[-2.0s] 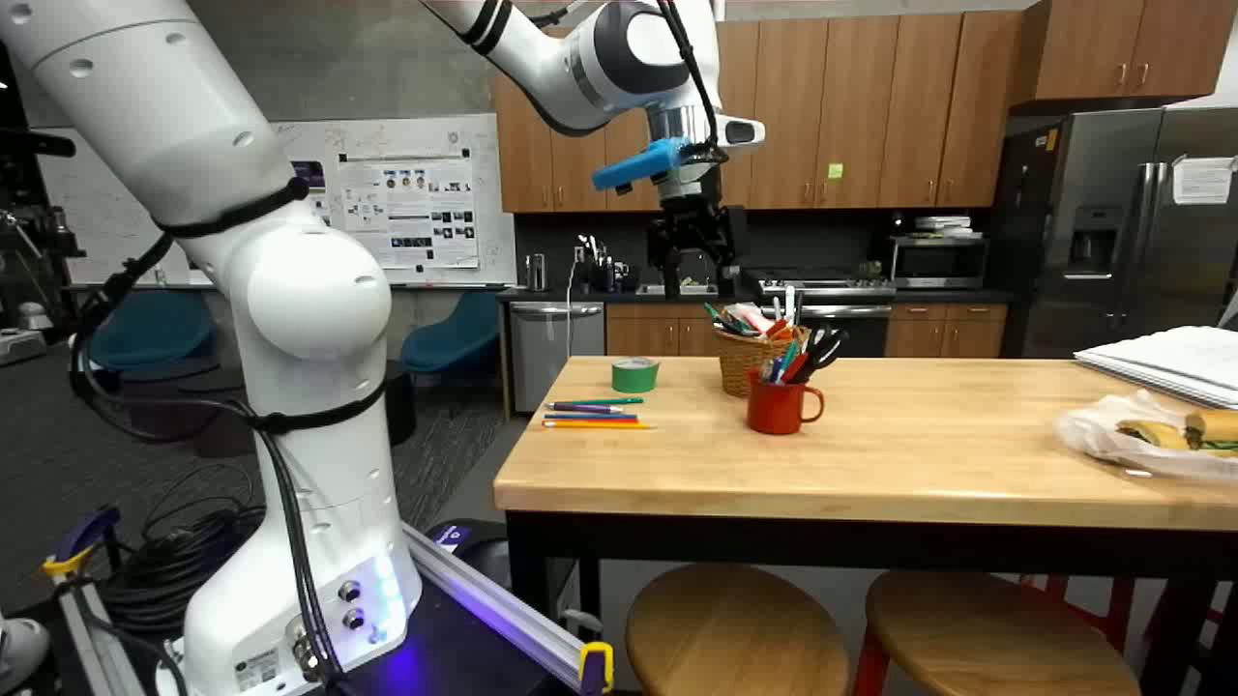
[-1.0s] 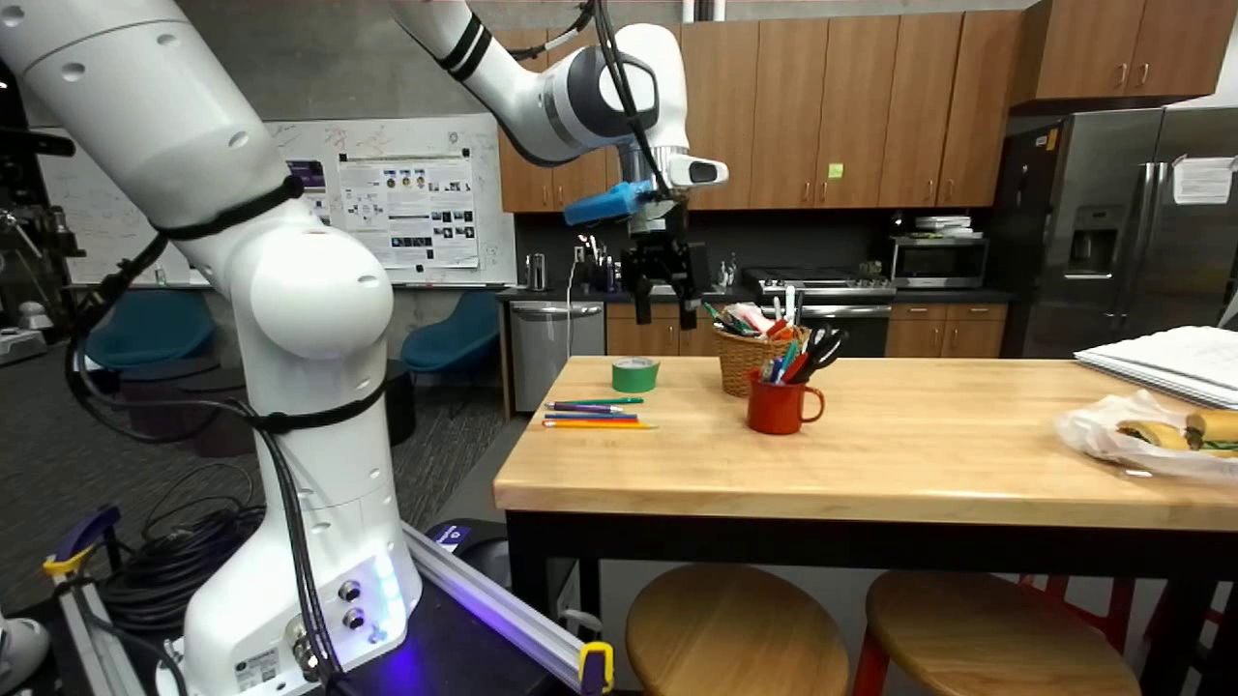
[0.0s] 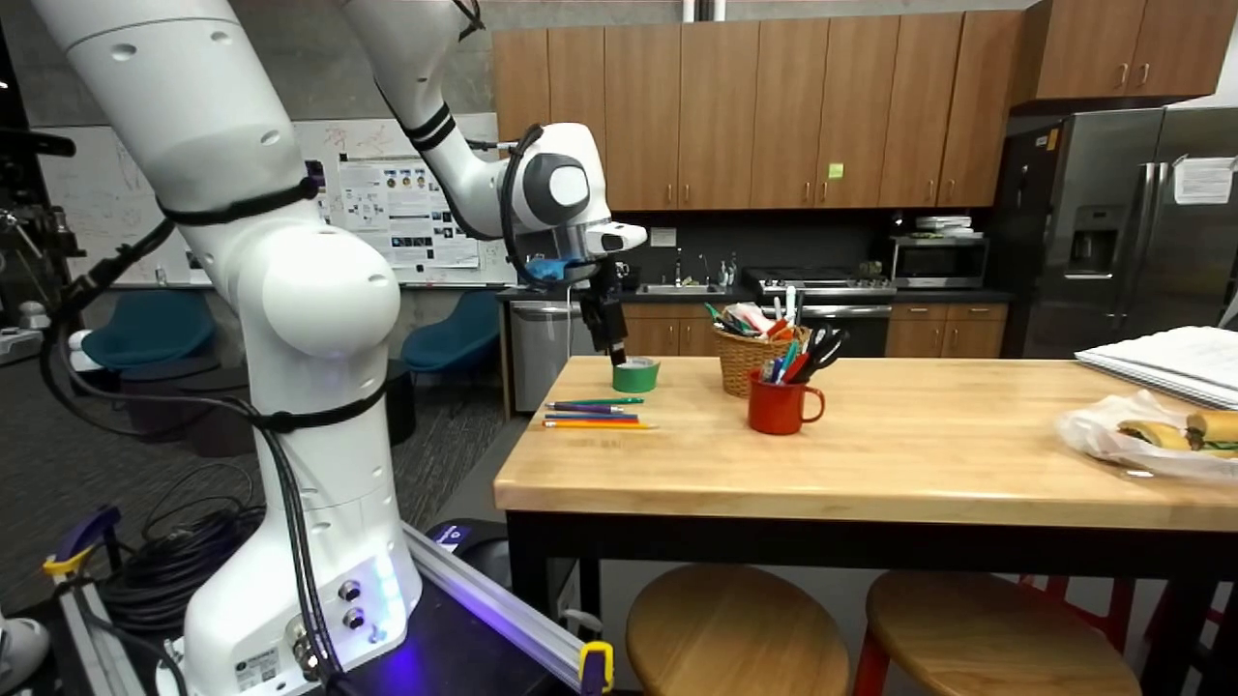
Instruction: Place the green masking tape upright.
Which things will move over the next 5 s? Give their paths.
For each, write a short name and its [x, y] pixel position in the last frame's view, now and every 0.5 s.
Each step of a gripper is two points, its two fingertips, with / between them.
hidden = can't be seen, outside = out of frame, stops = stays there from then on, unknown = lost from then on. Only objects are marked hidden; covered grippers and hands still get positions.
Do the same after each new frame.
green masking tape roll: [634, 375] [634, 375] [634, 375] [634, 375] [634, 375] [633, 374] [628, 369] [627, 354] [626, 347] stops
gripper: [620, 365]/[603, 352] [598, 379]/[585, 366] [604, 371]/[591, 358] [628, 370]/[614, 357] [649, 379]/[635, 365] [646, 384]/[639, 376] [634, 374]/[633, 373] [639, 357]/[638, 356] [637, 346]/[636, 346] [633, 335]/[632, 336] [639, 326]/[638, 327]

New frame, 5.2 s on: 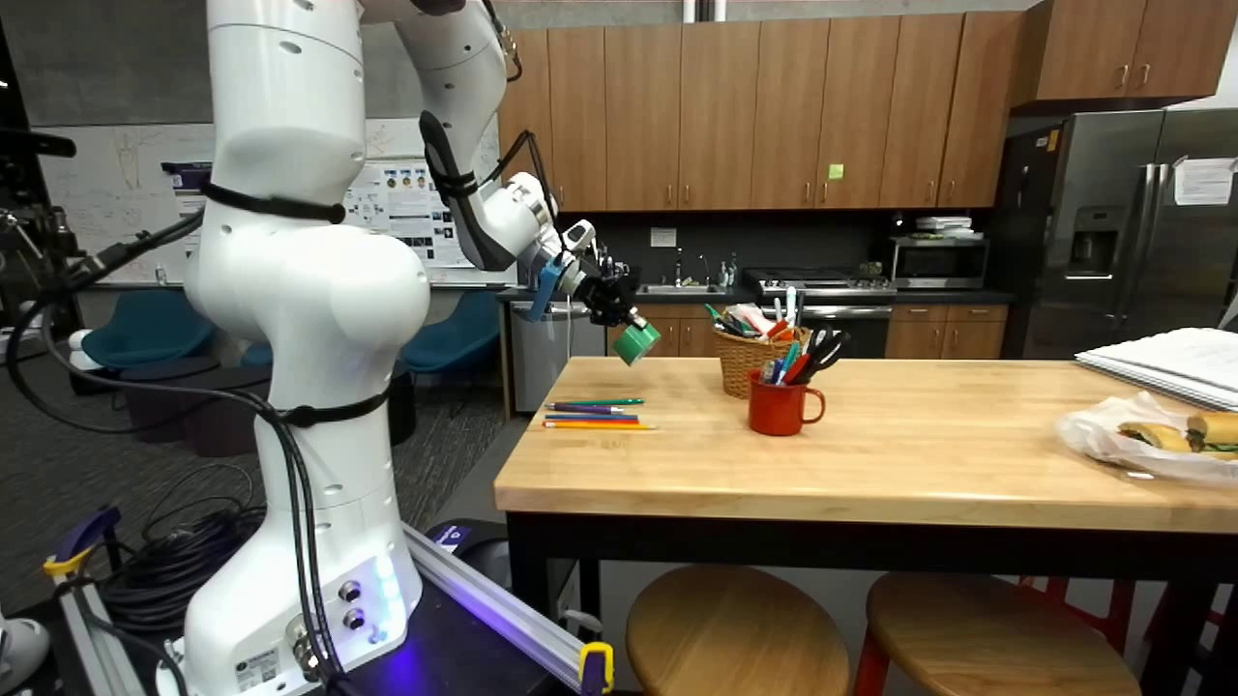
green masking tape roll: [636, 340] [646, 357] [650, 365] [652, 365] [648, 367] [643, 369] [637, 370] stops
gripper: [645, 327]/[644, 329] [654, 341]/[653, 343] [659, 348]/[658, 350] [659, 347]/[659, 349] [658, 349]/[652, 363] [645, 347]/[631, 378] [635, 347]/[617, 378] [625, 340]/[605, 362] [628, 331]/[606, 341] [629, 339]/[610, 342] [611, 340]/[605, 341]

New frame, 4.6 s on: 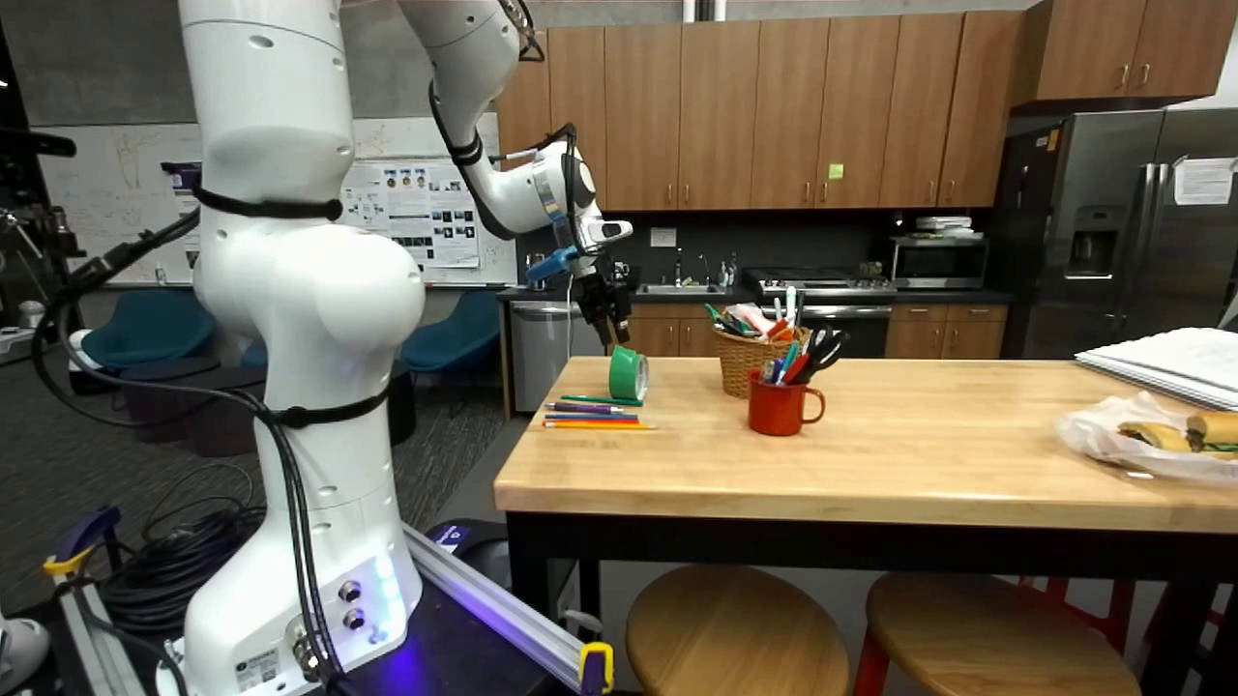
gripper: [625, 342]/[609, 344] [606, 337]/[604, 337] [605, 332]/[604, 332] [611, 367]/[611, 367] [600, 390]/[600, 390] [599, 399]/[599, 399] [609, 387]/[609, 387] [612, 377]/[612, 377] [610, 371]/[610, 371] [609, 367]/[609, 367] [596, 367]/[596, 367]

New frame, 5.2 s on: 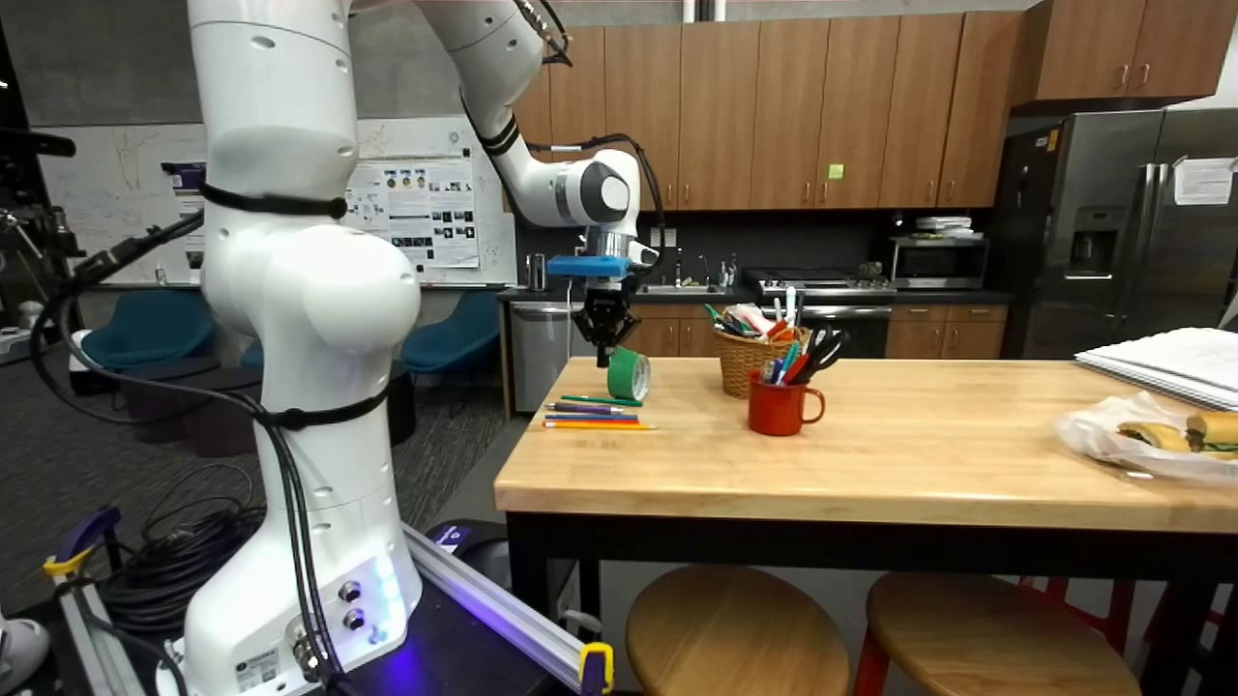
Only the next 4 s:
green masking tape roll: [629, 373] [642, 379] [644, 379] [643, 377] [642, 377] [643, 378] [644, 379] [650, 380] [658, 382]
gripper: [603, 368]/[602, 368] [623, 378]/[623, 378] [633, 378]/[633, 378] [634, 376]/[634, 376] [632, 376]/[632, 376] [630, 378]/[630, 378] [626, 366]/[625, 366] [617, 352]/[617, 352] [611, 333]/[611, 333]

